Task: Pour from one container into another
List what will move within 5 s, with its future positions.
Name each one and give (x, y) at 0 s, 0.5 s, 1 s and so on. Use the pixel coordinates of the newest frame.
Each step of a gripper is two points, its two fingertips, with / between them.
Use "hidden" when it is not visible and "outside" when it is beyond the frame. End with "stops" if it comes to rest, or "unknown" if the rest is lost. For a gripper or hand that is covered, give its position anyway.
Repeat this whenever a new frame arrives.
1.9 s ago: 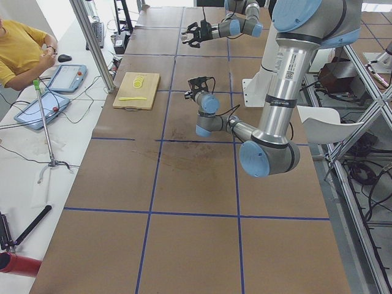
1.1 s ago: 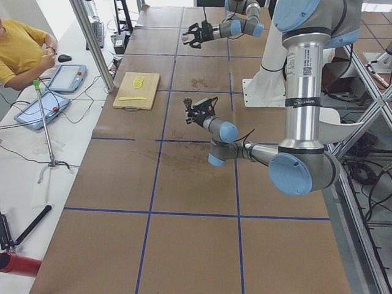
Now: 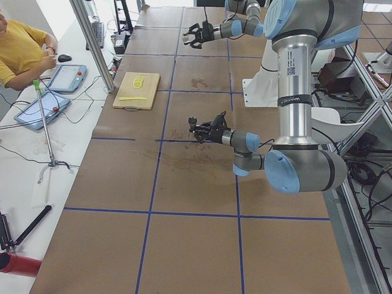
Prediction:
metal jigger: (192, 127) (193, 132) (194, 135) (195, 137) stops
robot's left gripper: (190, 130)/(192, 127) (189, 136)/(191, 133) (192, 138)/(194, 135) (194, 140)/(195, 137) stops

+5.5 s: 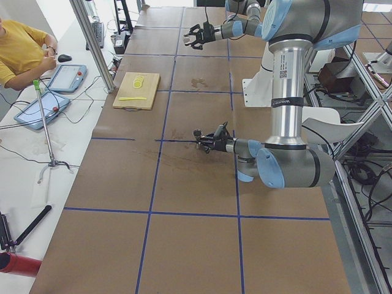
robot's left gripper: (196, 141)/(198, 138) (196, 141)/(198, 139) (196, 141)/(198, 139) (196, 142)/(198, 138) (196, 142)/(198, 138) (196, 143)/(200, 136) (194, 144)/(200, 132) (192, 138)/(198, 125) (193, 132)/(199, 119) (187, 130)/(197, 119) (169, 139)/(182, 130)

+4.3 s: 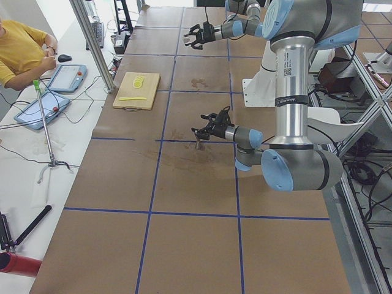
robot's left gripper: (192, 129)/(201, 117) (178, 132)/(190, 123) (160, 152)/(173, 143) (145, 178)/(162, 170) (141, 194)/(158, 183) (154, 222)/(167, 204) (181, 225)/(189, 203) (184, 220)/(191, 199) (181, 226)/(188, 205) stops

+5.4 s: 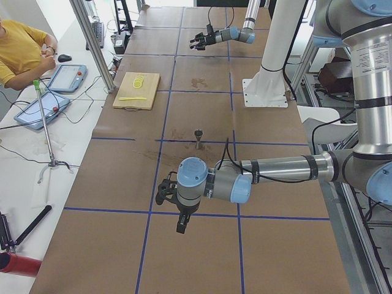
small clear glass: (192, 44) (195, 47) (197, 48) (199, 48) (200, 48) stops
robot's right gripper: (190, 48)/(190, 43) (192, 51)/(192, 47) (194, 51)/(194, 47) (196, 52)/(196, 48) (198, 52)/(198, 48) (199, 53)/(199, 49) (200, 53)/(200, 50) (201, 55)/(201, 50) (202, 56)/(201, 49) (201, 53)/(200, 46) (199, 48)/(199, 41)

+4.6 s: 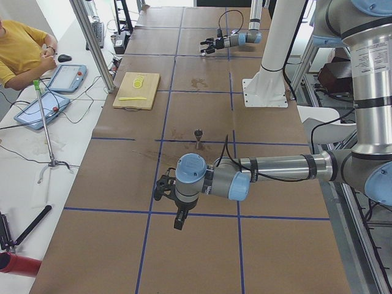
robot's left gripper: (180, 225)/(188, 204) (179, 224)/(187, 203) (179, 224)/(187, 203) (179, 225)/(187, 204) (183, 223)/(190, 201) (188, 215)/(194, 194) (188, 217)/(194, 196) (188, 221)/(194, 199) (188, 221)/(194, 198) stops
robot's right gripper: (200, 52)/(200, 45) (199, 48)/(199, 41) (186, 42)/(186, 35) (176, 32)/(177, 24) (182, 15)/(180, 9) (193, 12)/(191, 6) (202, 16)/(201, 11) (202, 16)/(200, 12) (202, 10)/(200, 5) (204, 6)/(202, 1) (205, 7)/(202, 1)

